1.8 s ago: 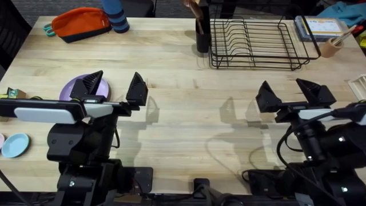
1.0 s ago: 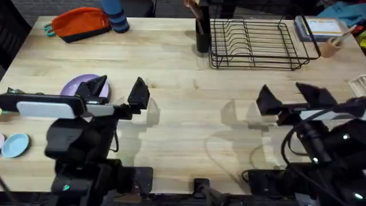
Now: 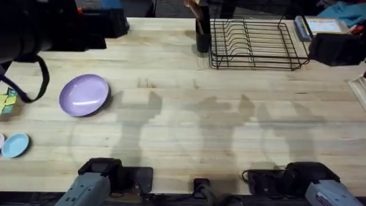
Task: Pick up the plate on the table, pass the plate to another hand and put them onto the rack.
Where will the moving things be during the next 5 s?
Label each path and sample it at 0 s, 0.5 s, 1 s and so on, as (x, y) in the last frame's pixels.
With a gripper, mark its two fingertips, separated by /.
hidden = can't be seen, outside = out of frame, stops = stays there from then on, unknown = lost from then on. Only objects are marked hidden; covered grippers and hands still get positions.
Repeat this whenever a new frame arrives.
purple plate: (84, 95) (84, 95) (84, 95) (84, 95) (84, 95) (84, 95) (80, 96) (73, 101) (76, 100) (86, 91) (96, 81)
robot's left gripper: (66, 21)/(112, 20) (14, 49)/(61, 33) outside/(33, 55) (12, 95)/(45, 73) (20, 104)/(48, 83) (31, 110)/(57, 90) (43, 115)/(66, 96) (46, 112)/(68, 94) (53, 107)/(66, 95) (64, 97)/(64, 97) (71, 90)/(71, 90)
robot's right gripper: (318, 37)/outside (310, 38)/(356, 37) (310, 38)/(357, 36) (310, 38)/(357, 36) (310, 38)/(357, 36) (311, 35)/(358, 33) (305, 37)/(351, 35) (301, 38)/(344, 37) (300, 39)/(344, 37) (300, 39)/(343, 37) (292, 39)/(332, 37)

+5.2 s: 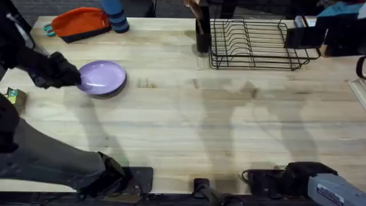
purple plate: (101, 77) (117, 64) (138, 49) (156, 54) (173, 59) (182, 58) stops
robot's left gripper: (76, 81)/(76, 81) (92, 55)/(92, 55) (111, 41)/(112, 41) (128, 51)/(128, 51) (147, 51)/(147, 51) (156, 50)/(156, 50) stops
robot's right gripper: (293, 35)/(333, 33) (293, 33)/(334, 32) (293, 33)/(334, 32) (293, 33)/(334, 32) (286, 33)/(324, 32) (287, 27)/(317, 40) (258, 25)/(274, 45) (250, 29)/(265, 50) (225, 46)/(243, 60) (201, 47)/(220, 57) (205, 53)/(211, 56)

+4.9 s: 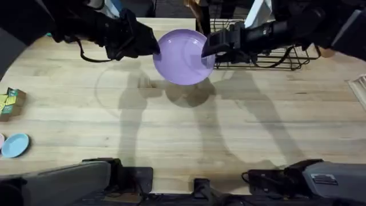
purple plate: (184, 57) (184, 57) (184, 59) (193, 48) (227, 24) (251, 7) (267, 0) hidden (257, 0) (251, 7) (248, 17)
robot's left gripper: (156, 49)/(156, 49) (156, 49)/(156, 49) (147, 58)/(167, 39) stops
robot's right gripper: (203, 52)/(213, 56) (208, 54)/(208, 54) (208, 54)/(208, 54) (214, 41)/(214, 41) (252, 17)/(252, 17) outside outside outside outside outside outside

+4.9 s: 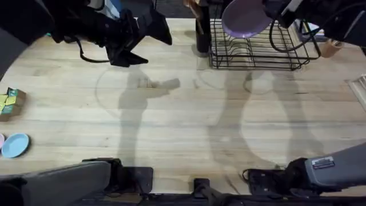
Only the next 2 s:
purple plate: (248, 15) (248, 25) (246, 30) stops
robot's right gripper: outside (264, 6)/(264, 6) (249, 33)/(265, 11) (256, 23)/(278, 3) (266, 27)/(290, 15)

